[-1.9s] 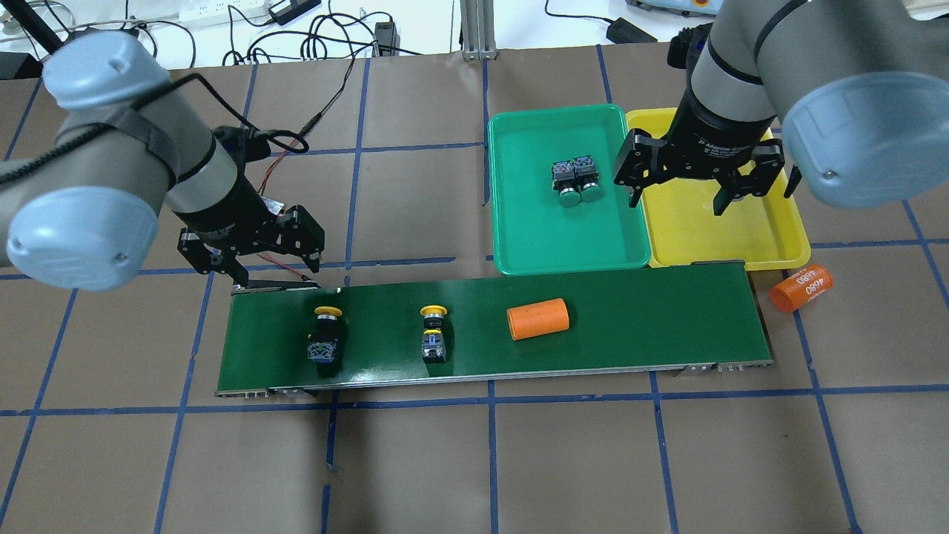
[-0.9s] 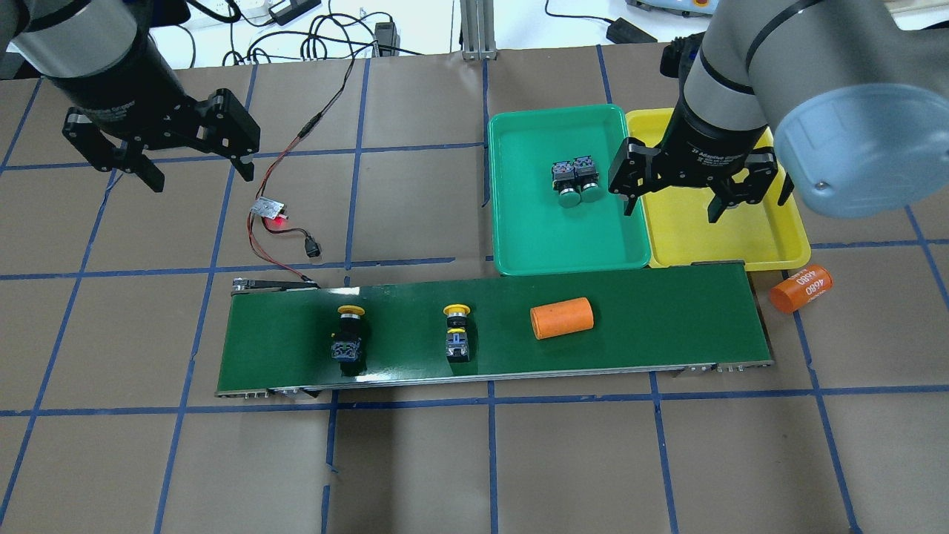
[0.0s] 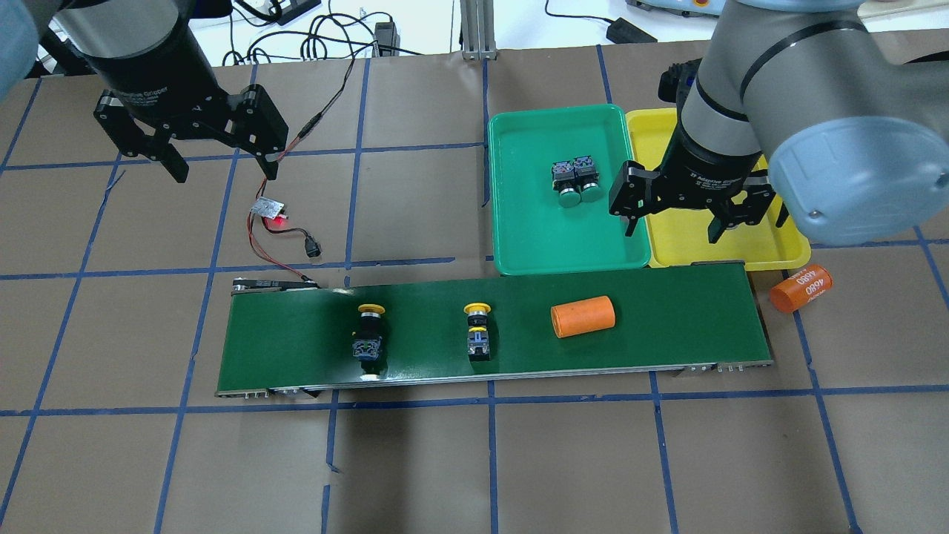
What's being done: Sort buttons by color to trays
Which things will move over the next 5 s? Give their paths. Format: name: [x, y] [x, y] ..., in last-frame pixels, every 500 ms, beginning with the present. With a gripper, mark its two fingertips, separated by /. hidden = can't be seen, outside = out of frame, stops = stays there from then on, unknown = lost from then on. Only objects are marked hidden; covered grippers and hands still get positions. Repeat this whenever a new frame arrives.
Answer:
slim yellow push button: [477, 331] [490, 330] [502, 329] [514, 329] [527, 328] [540, 327] [553, 326] [566, 326] [576, 313] [584, 286] [620, 231]
wide yellow push button: [369, 337] [381, 335] [392, 333] [405, 331] [418, 330] [430, 329] [443, 328] [455, 327] [467, 326] [480, 325] [492, 324]
plain orange cylinder: [583, 316] [595, 316] [607, 314] [620, 314] [632, 313] [644, 312] [657, 311] [673, 310] [686, 310] [698, 309] [710, 308]
robot's left gripper: [189, 176]/[271, 173] [181, 181]/[265, 180] [179, 173]/[263, 173] [188, 147]/[270, 147] [178, 143]/[260, 140] stops
robot's right gripper: [632, 229]/[708, 236] [631, 231]/[706, 238] [628, 232]/[704, 239] [627, 238]/[701, 246] [604, 242]/[677, 250] [574, 268]/[643, 276] [548, 292]/[612, 300] [538, 310]/[599, 316] [541, 319]/[594, 323] [564, 305]/[585, 307] [612, 212]/[633, 217]

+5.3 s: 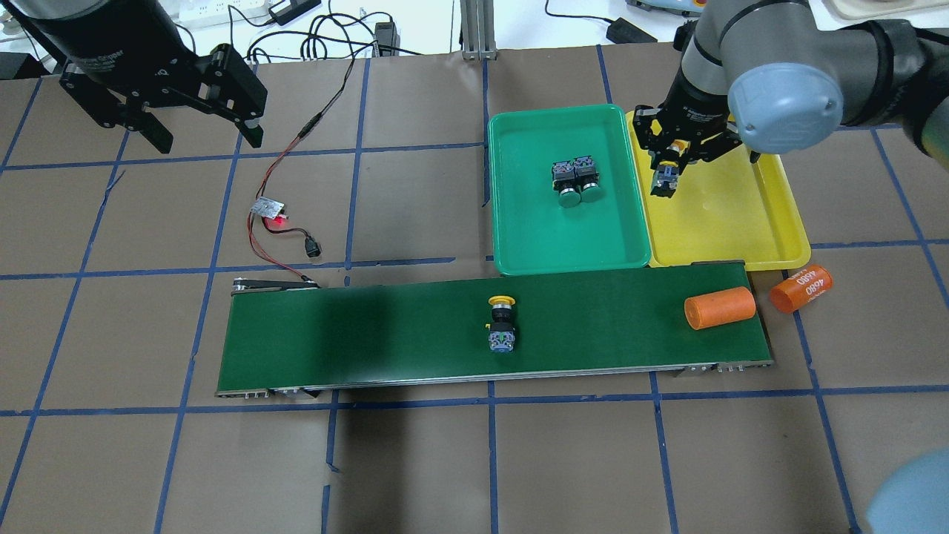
slim yellow push button: [669, 169] [714, 163] [708, 181] [706, 187] hidden hidden hidden [706, 187] [706, 187] [706, 187] hidden
wide yellow push button: [501, 323] [515, 323] [528, 322] [541, 322] [554, 321] [567, 320] [580, 319] [593, 319] [607, 314] [623, 302] [656, 215]
plain orange cylinder: [719, 307] [734, 307] [748, 306] [765, 304] [770, 300] [772, 296] stops
robot's left gripper: [173, 147]/[256, 141] [175, 148]/[257, 142] [174, 148]/[257, 142] [175, 148]/[257, 142] [174, 148]/[256, 142] [174, 148]/[256, 142] [173, 147]/[256, 141] [173, 147]/[256, 141] [172, 147]/[255, 141] [174, 153]/[258, 147] [200, 175]/[280, 168]
robot's right gripper: [659, 162]/[680, 167] [708, 153]/[727, 156] [702, 157]/[751, 161] [710, 154]/[776, 159] [658, 200]/[732, 204] [591, 248]/[658, 250] [579, 293]/[642, 294] [566, 306]/[626, 309] [578, 329]/[620, 331] [607, 312]/[635, 312] [640, 222]/[669, 223]

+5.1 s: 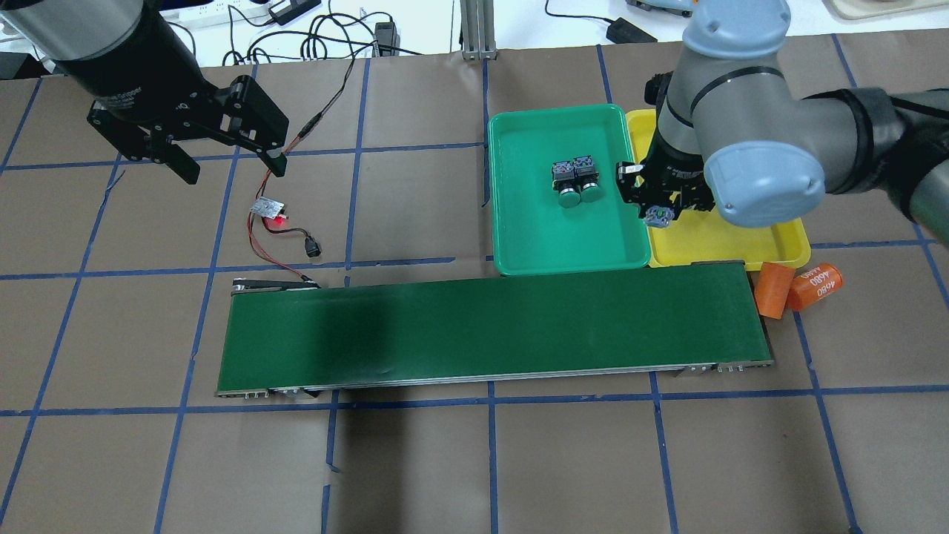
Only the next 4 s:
wide yellow push button: [660, 205] [674, 163] [676, 182] [678, 182] [678, 182] [678, 182] [678, 182] hidden hidden
plain orange cylinder: [774, 289] [775, 290] [781, 292] [791, 297] stops
orange cylinder with white print: [813, 286] [816, 289] [823, 299] [838, 318] [852, 336] [863, 348] [861, 343] stops
robot's left gripper: [199, 177]/[279, 169] [173, 179]/[256, 176] stops
robot's right gripper: [645, 210]/[673, 212] [663, 166]/[688, 168] [668, 172]/[698, 174] [659, 170]/[718, 174] [649, 192]/[723, 193] [650, 222]/[730, 220] [668, 235]/[748, 237] [676, 231]/[758, 232] [678, 227]/[761, 227]

